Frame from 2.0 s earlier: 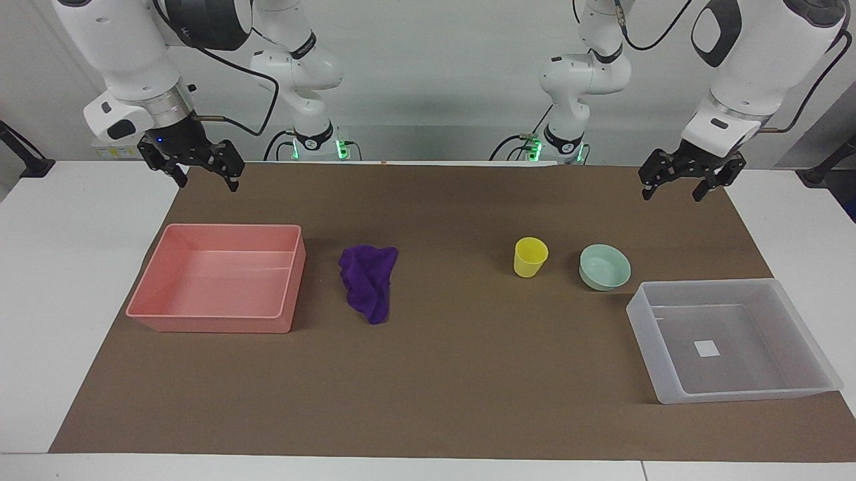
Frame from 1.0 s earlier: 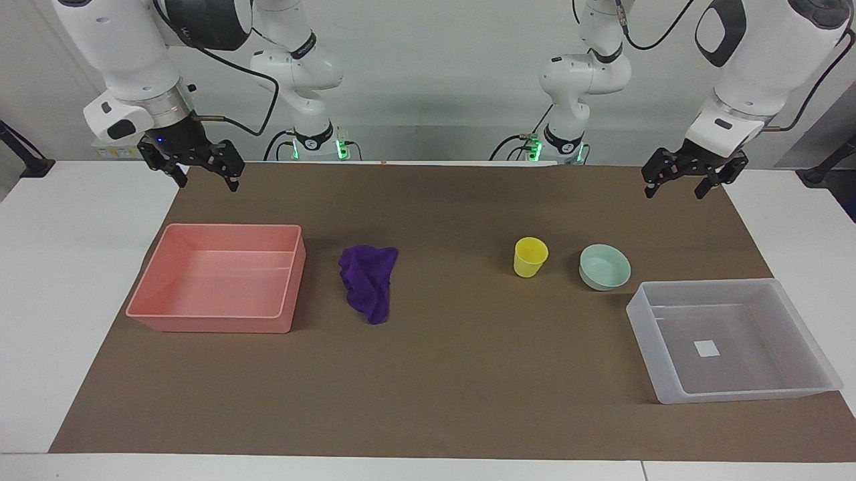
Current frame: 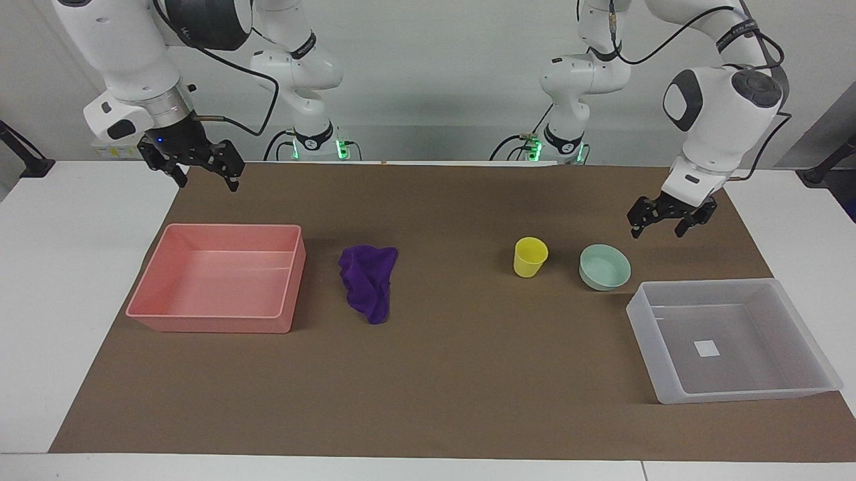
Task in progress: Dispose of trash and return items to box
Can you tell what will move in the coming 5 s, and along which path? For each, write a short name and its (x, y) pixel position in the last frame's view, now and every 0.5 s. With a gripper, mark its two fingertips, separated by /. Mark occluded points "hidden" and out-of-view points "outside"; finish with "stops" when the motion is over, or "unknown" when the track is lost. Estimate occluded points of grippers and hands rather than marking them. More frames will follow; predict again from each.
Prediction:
mint green bowl: (605, 267) (605, 267) (605, 267) (602, 268) (605, 265) (644, 270) (700, 309) (730, 353) (718, 361) stops
robot's left gripper: (637, 236)/(678, 234) (619, 256)/(655, 254) (605, 264)/(640, 262) (607, 273)/(626, 272) (622, 269)/(623, 269) (662, 267)/(663, 267) (728, 309)/(729, 309) (753, 356)/(754, 355) (737, 359)/(737, 359) (727, 361)/(742, 358) (725, 347)/(764, 342)
robot's right gripper: (185, 183)/(233, 187) (185, 183)/(233, 187) (185, 183)/(233, 187) (185, 183)/(233, 187) (185, 183)/(233, 187) (185, 183)/(233, 187) (185, 183)/(233, 187) (185, 183)/(233, 187) (188, 183)/(236, 187) (240, 210)/(286, 209) (294, 237)/(336, 233)

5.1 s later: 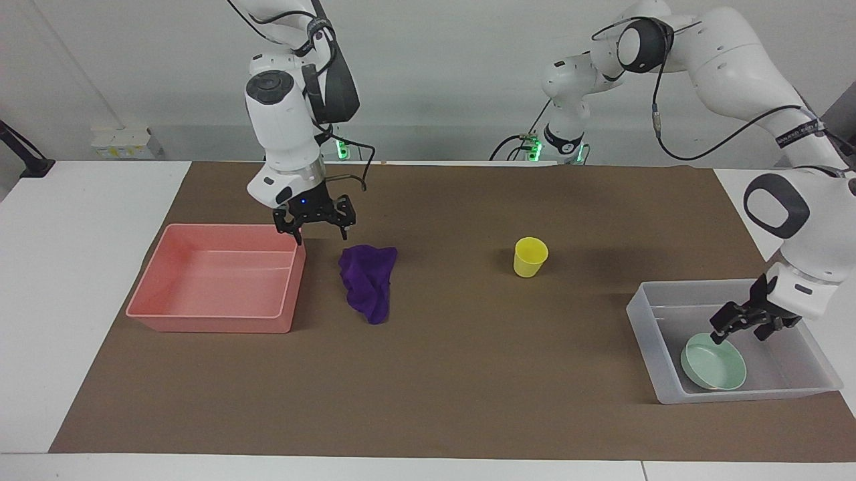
yellow cup: (530, 257) (530, 257) (530, 257) (530, 257) (530, 257) (530, 257) (578, 268) (649, 283) (704, 307) (722, 335) (717, 350)
purple cloth: (368, 281) (368, 281) (369, 281) (372, 282) (365, 267) (322, 243) (269, 247) (219, 265) (221, 277) (236, 283) (241, 283)
robot's left gripper: (721, 341)/(761, 337) (678, 290)/(722, 289) (594, 267)/(635, 267) (543, 261)/(580, 262) (539, 260)/(561, 261) (542, 258)/(543, 258) (572, 263)/(573, 263) (666, 277)/(667, 277) (736, 302)/(737, 302) (750, 334)/(752, 334) (738, 347)/(739, 347)
robot's right gripper: (301, 241)/(342, 237) (335, 269)/(373, 263) (348, 278)/(380, 272) (362, 276)/(366, 276) (359, 257)/(361, 257) (320, 221)/(323, 221) (228, 221)/(230, 221) (192, 243)/(195, 243) (216, 272)/(218, 272) (224, 277)/(234, 277) (216, 273)/(254, 275)

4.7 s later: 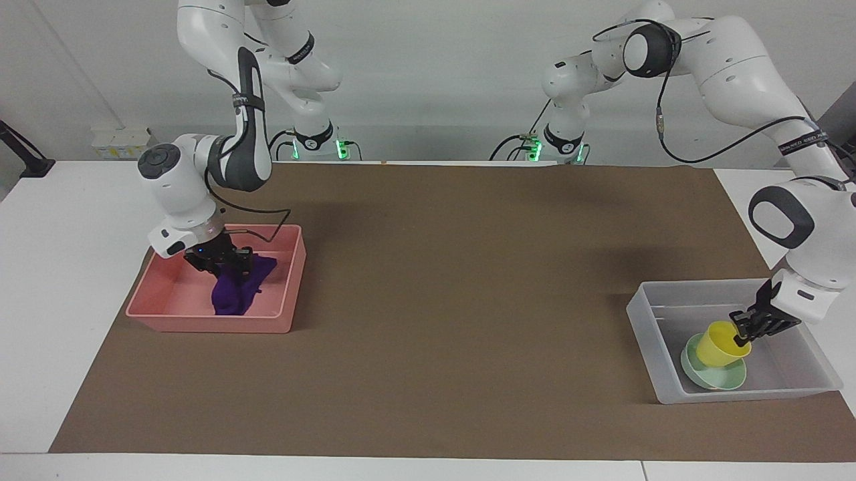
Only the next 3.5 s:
robot's left gripper: (743, 342)/(745, 342) (733, 347)/(741, 347) (724, 337)/(765, 336) (667, 278)/(713, 281) (643, 223)/(688, 226) (662, 201)/(711, 203) (650, 182)/(700, 186) (654, 178)/(702, 182)
robot's right gripper: (223, 278)/(243, 278) (228, 266)/(266, 270) (243, 235)/(284, 241) (215, 195)/(259, 203) (189, 167)/(233, 175) stops

